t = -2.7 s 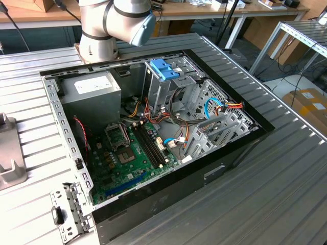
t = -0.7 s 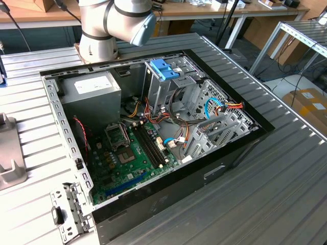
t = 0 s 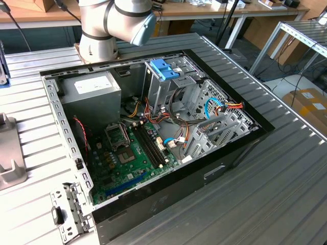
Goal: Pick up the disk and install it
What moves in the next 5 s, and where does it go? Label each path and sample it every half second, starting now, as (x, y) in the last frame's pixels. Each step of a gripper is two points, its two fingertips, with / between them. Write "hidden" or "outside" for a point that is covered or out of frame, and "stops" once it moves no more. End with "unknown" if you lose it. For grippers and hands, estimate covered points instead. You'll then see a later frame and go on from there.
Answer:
hard disk in blue caddy: (3, 69) (3, 67) (4, 64) (4, 62) (5, 60) (6, 58) (6, 56) (7, 54) (8, 52) (8, 51) (9, 50)

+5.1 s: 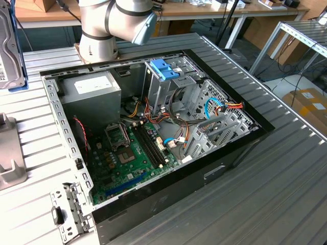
hard disk in blue caddy: (9, 50) (10, 49) (11, 49) (11, 48) (12, 48) (12, 48) (13, 47) (14, 47) stops

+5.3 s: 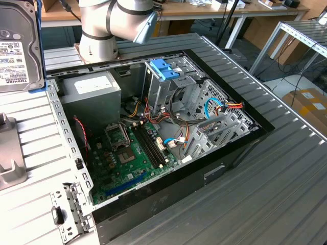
hard disk in blue caddy: (16, 47) (18, 47) (19, 47) (20, 47) (21, 47) (22, 47) (23, 47) (24, 47) (25, 48) stops

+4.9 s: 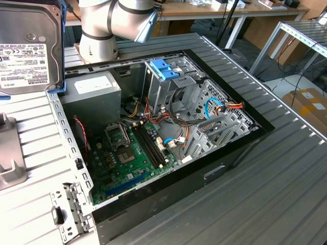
hard disk in blue caddy: (28, 48) (29, 48) (30, 49) (32, 50) (33, 50) (34, 51) (36, 51) (37, 52) (39, 53) (40, 53) (41, 54)
black robot gripper: outside outside outside (1, 37)/(1, 32) (2, 38)/(2, 32) (3, 39)/(4, 32) (4, 40)/(5, 33) (5, 40)/(7, 33) (7, 41)/(9, 33) (9, 41)/(11, 34) (11, 42)/(13, 34)

